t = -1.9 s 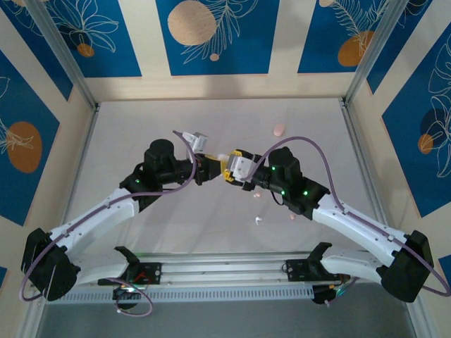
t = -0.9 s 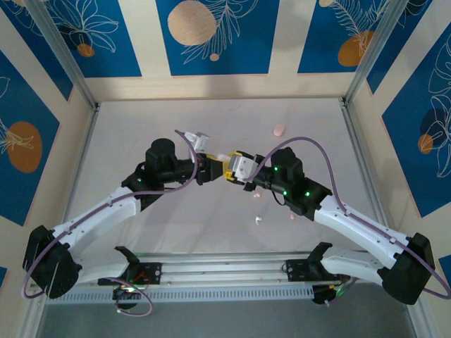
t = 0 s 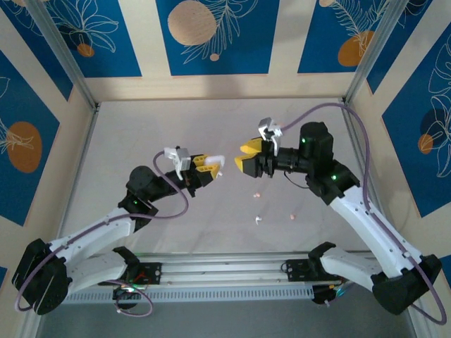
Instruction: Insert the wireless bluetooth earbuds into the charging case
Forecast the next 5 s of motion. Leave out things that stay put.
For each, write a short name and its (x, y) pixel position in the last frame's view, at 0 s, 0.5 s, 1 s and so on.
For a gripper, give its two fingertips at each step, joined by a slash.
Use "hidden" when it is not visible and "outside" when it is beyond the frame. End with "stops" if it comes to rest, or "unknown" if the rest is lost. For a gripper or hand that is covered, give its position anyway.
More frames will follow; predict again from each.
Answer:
robot's right gripper: (236, 159)/(241, 149) (225, 164)/(229, 160) (224, 158)/(229, 155) (228, 153)/(234, 149) (264, 167)/(273, 171) (260, 214)/(270, 218) (254, 214)/(266, 217) stops

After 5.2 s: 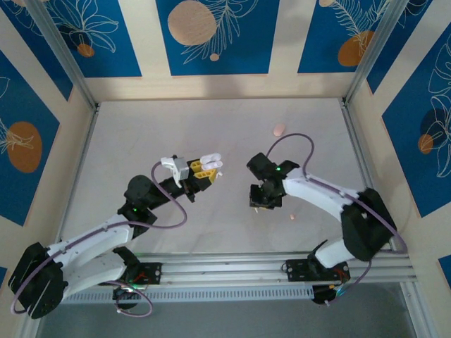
white charging case: (211, 163) (216, 163) (223, 167) (226, 168) (226, 166) (225, 165) (225, 164) (224, 163) (215, 161) (200, 161) (192, 163)
white earbud: (256, 209) hidden (229, 165) hidden hidden hidden hidden hidden (215, 161) (197, 165) (189, 168)
robot's left gripper: (213, 165)/(216, 169) (217, 165)/(220, 170) (226, 170)/(228, 175) (230, 169)/(233, 173) (229, 167)/(232, 171) (229, 165)/(232, 169) (229, 165)/(232, 169) (229, 164)/(232, 168) (218, 162)/(221, 167) (200, 162)/(204, 167) (194, 164)/(198, 168)
robot's right gripper: (255, 205)/(261, 206) (251, 166)/(257, 167) (241, 152)/(245, 152) (223, 161)/(228, 160) (221, 162)/(226, 161) (221, 163)/(227, 161) (221, 165)/(228, 162) (222, 162)/(233, 158) (259, 136)/(269, 138) (231, 164)/(241, 167) (215, 169)/(226, 169)

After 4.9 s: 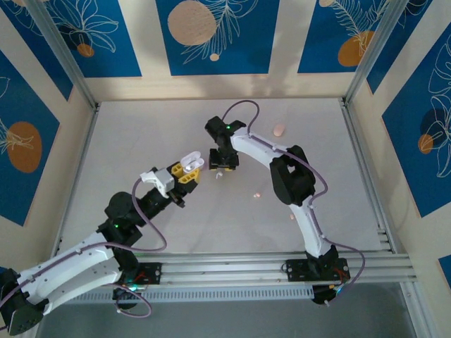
white charging case: (192, 163) (191, 163) (193, 163) (197, 163) (197, 163) (197, 163) (197, 163) (197, 163) (198, 163) (202, 163) (212, 161)
white earbud: (189, 168) (187, 168) (189, 167) (194, 167) (194, 167) (194, 167) (194, 167) (194, 167) (195, 167) (199, 167) (209, 165)
white earbud: (219, 175) (219, 175) (224, 177) (233, 175) (233, 173) (232, 171) (232, 171) (233, 171) (233, 169) (236, 161) (229, 159)
robot's left gripper: (194, 164)/(198, 168) (193, 164)/(197, 168) (195, 164)/(199, 168) (199, 164)/(203, 169) (199, 164)/(203, 168) (199, 164)/(203, 168) (198, 164)/(202, 168) (199, 164)/(202, 168) (199, 164)/(203, 168) (204, 165)/(208, 169) (217, 164)/(220, 168)
robot's right gripper: (215, 169)/(226, 169) (215, 174)/(226, 173) (222, 177)/(230, 176) (231, 175)/(237, 174) (228, 170)/(239, 168) (227, 166)/(236, 165) (228, 169)/(236, 168) (229, 170)/(236, 169) (229, 170)/(235, 169) (233, 156)/(239, 155) (233, 137)/(239, 135)

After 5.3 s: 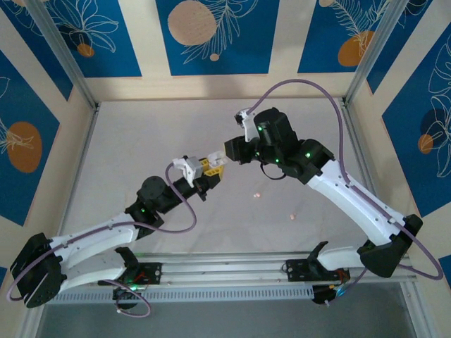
white charging case: (217, 160) (216, 158) (215, 157) (215, 156) (215, 156) (216, 156) (220, 159) (225, 164) (228, 166) (232, 168) (233, 168)
white earbud: (214, 163) (213, 161) (213, 160) (212, 160) (212, 160) (212, 160) (216, 163) (221, 167) (225, 169) (228, 171) (230, 170)
white earbud: (224, 157) (222, 157) (219, 156) (218, 156) (218, 157) (218, 157) (223, 161) (229, 165) (233, 167) (236, 169) (238, 169)
robot's left gripper: (219, 162)/(223, 166) (219, 161)/(222, 165) (219, 159)/(222, 163) (218, 158)/(222, 162) (219, 158)/(222, 162) (219, 158)/(222, 162) (222, 160)/(225, 165) (229, 169)/(231, 175) (235, 171)/(237, 177) stops
robot's right gripper: (226, 146)/(232, 143) (226, 147)/(232, 144) (220, 151)/(226, 147) (219, 153)/(225, 149) (219, 157)/(224, 153) (219, 160)/(227, 153) (224, 154)/(232, 148) (240, 140)/(250, 140) (232, 148)/(241, 149) (232, 158)/(240, 158) (234, 160)/(242, 159)

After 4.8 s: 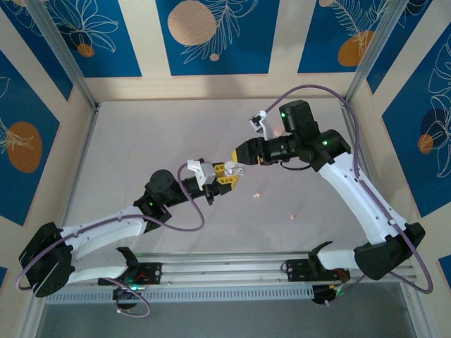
white charging case: (234, 169) (233, 167) (233, 171) (234, 175) (234, 176) (234, 178) (234, 170) (225, 165) (219, 166) stops
robot's left gripper: (236, 170)/(238, 175) (234, 166)/(237, 172) (233, 168)/(236, 174) (236, 173)/(237, 180) (236, 175)/(238, 182) (235, 174)/(238, 186) (215, 159)/(225, 176) (195, 153)/(209, 167) (193, 154)/(207, 168) stops
robot's right gripper: (232, 158)/(240, 158) (236, 162)/(244, 162) (245, 171)/(251, 161) (241, 180)/(242, 166) (240, 181)/(240, 172) (241, 181)/(241, 176) (242, 171)/(242, 168) (231, 166)/(232, 165) (223, 166)/(225, 166) (220, 168)/(224, 168) (232, 147)/(242, 146)

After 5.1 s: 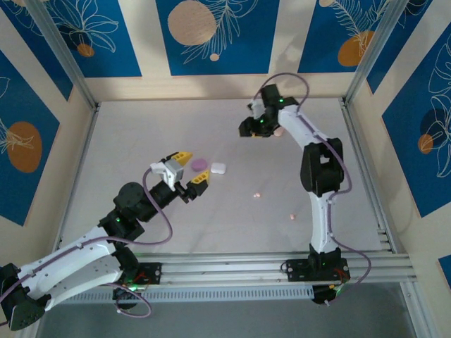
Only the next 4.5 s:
pink charging case: (279, 130) (279, 130) (279, 130) (279, 131) (274, 133) (269, 135) (252, 142) (231, 154) (229, 159) (230, 159)
robot's left gripper: (192, 155)/(208, 170) (198, 155)/(217, 172) (203, 160)/(222, 176) (202, 160)/(222, 176) (202, 159)/(222, 176) (201, 160)/(221, 175) (185, 152)/(205, 159) (199, 154)/(214, 160) (213, 155)/(224, 160) (219, 156)/(228, 158)
robot's right gripper: (241, 136)/(252, 136) (269, 130)/(282, 133) (272, 128)/(285, 131) (273, 132)/(284, 134) (274, 130)/(284, 132) (273, 133)/(281, 134) (243, 131)/(249, 126) (232, 163)/(233, 153) (228, 168)/(230, 157) (228, 168)/(230, 157)

